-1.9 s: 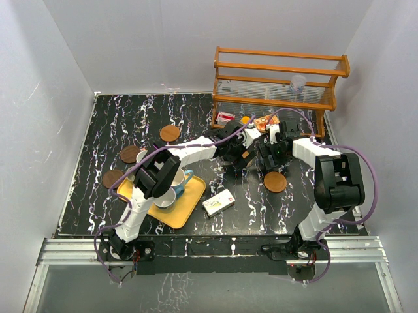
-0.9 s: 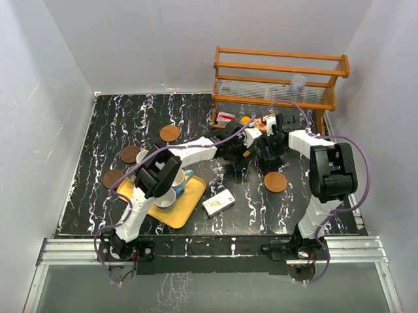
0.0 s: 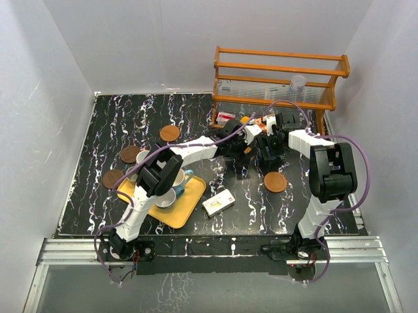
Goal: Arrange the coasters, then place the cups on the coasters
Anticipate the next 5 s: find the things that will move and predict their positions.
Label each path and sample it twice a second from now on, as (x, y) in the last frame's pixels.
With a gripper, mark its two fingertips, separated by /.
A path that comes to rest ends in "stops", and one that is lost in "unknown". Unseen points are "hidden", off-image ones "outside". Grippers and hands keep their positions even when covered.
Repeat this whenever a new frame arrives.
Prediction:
robot's left gripper: (236, 147)/(247, 160) (235, 146)/(246, 160) (235, 146)/(246, 160) (234, 145)/(245, 159) (233, 148)/(244, 163) (230, 148)/(239, 165) stops
robot's right gripper: (263, 159)/(277, 154) (263, 158)/(277, 153) (264, 159)/(278, 154) (267, 159)/(282, 154) (272, 169)/(287, 163) (275, 180)/(288, 174) (274, 177)/(286, 172) (275, 173)/(286, 168) (274, 168)/(286, 163) stops

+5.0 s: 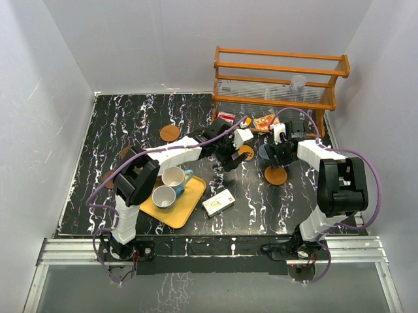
robot's left gripper: (228, 149)/(236, 166) (227, 149)/(236, 166) (226, 149)/(235, 166) (226, 149)/(235, 167) (226, 149)/(235, 166) (226, 148)/(235, 166) (226, 149)/(234, 166) (225, 149)/(234, 167) (225, 149)/(234, 167) (224, 148)/(233, 166) (208, 131)/(220, 147)
robot's right gripper: (272, 166)/(284, 161) (269, 167)/(282, 162) (269, 168)/(282, 162) (268, 168)/(281, 163) (265, 167)/(277, 161) (266, 167)/(278, 161) (271, 167)/(283, 161) (272, 166)/(285, 161) (273, 166)/(285, 160) (272, 168)/(285, 163) (270, 156)/(285, 150)

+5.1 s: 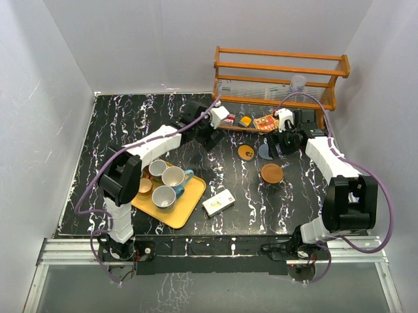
light brown wooden coaster: hidden (170, 133) (170, 133) (170, 133) (170, 133) (170, 134) (177, 138) (198, 151) (219, 164) (235, 175) (241, 176)
robot's left gripper: (202, 128)/(215, 144) (163, 118)/(180, 127) (159, 123)/(175, 129) (157, 123)/(172, 128) (161, 126)/(174, 129) (163, 128)/(174, 131) (170, 132)/(180, 136) (194, 145)/(203, 150) (215, 157)/(222, 164) (234, 166)/(241, 175) (242, 165)/(248, 174)

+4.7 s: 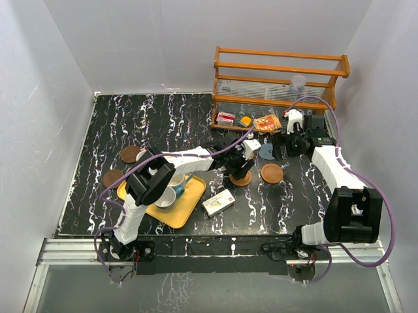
robot's left gripper: (238, 167)/(244, 175) (242, 165)/(248, 173) (244, 163)/(250, 172) (247, 163)/(253, 172) (247, 162)/(253, 171) (245, 160)/(251, 171) (242, 159)/(248, 171) (237, 154)/(244, 166) (239, 154)/(245, 165) (241, 153)/(248, 164) (241, 154)/(249, 166)

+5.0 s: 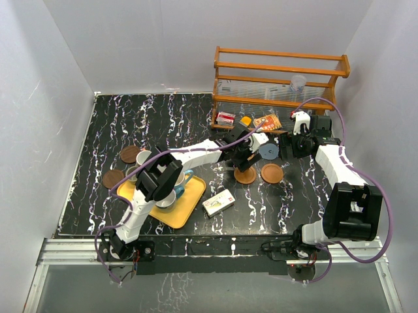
small white box: (218, 203) (218, 203) (218, 203) (218, 203) (218, 203) (213, 203) (210, 202) (208, 199) (208, 198) (210, 200) (211, 200)
robot's left gripper: (241, 155)/(249, 167) (238, 153)/(246, 167) (211, 130)/(221, 144) (220, 169)/(225, 185) (234, 187)/(237, 202) (227, 193)/(229, 205) (221, 191)/(224, 202) (212, 179)/(217, 192) (205, 166)/(214, 183) (199, 160)/(209, 176) (147, 127)/(164, 134)

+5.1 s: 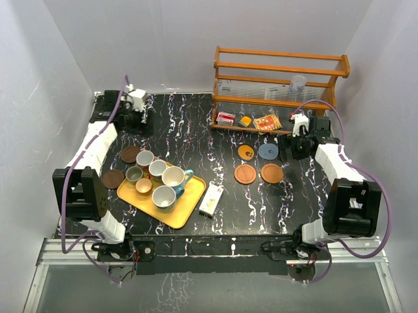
dark brown wooden coaster: (130, 154) (130, 154) (131, 154) (133, 154) (153, 149) (183, 146) (197, 151) (216, 165) (220, 180) (223, 192) (231, 200)
small white box: (211, 200) (211, 200) (211, 200) (211, 200) (212, 201) (215, 203) (215, 203) (215, 203) (215, 203) (213, 213) (214, 217)
small pale grey cup: (157, 170) (157, 170) (157, 170) (157, 170) (163, 171) (167, 172) (167, 172) (167, 172) (167, 172) hidden hidden
small pinkish white cup: (145, 159) (145, 159) (145, 159) (145, 159) (151, 159) (155, 160) (155, 160) hidden hidden (155, 160) (155, 160)
small olive cup: (135, 174) (135, 174) (135, 174) (135, 174) (139, 173) (143, 173) (143, 173) hidden hidden hidden hidden
robot's left gripper: (136, 128)/(154, 133) (119, 146)/(136, 148) (117, 152)/(130, 154) (124, 152)/(130, 153) (146, 146)/(152, 147) (177, 140)/(181, 142) (198, 145)/(202, 148) (212, 157)/(215, 161) (218, 172)/(220, 175) (222, 182)/(223, 186) (234, 189)/(235, 195)

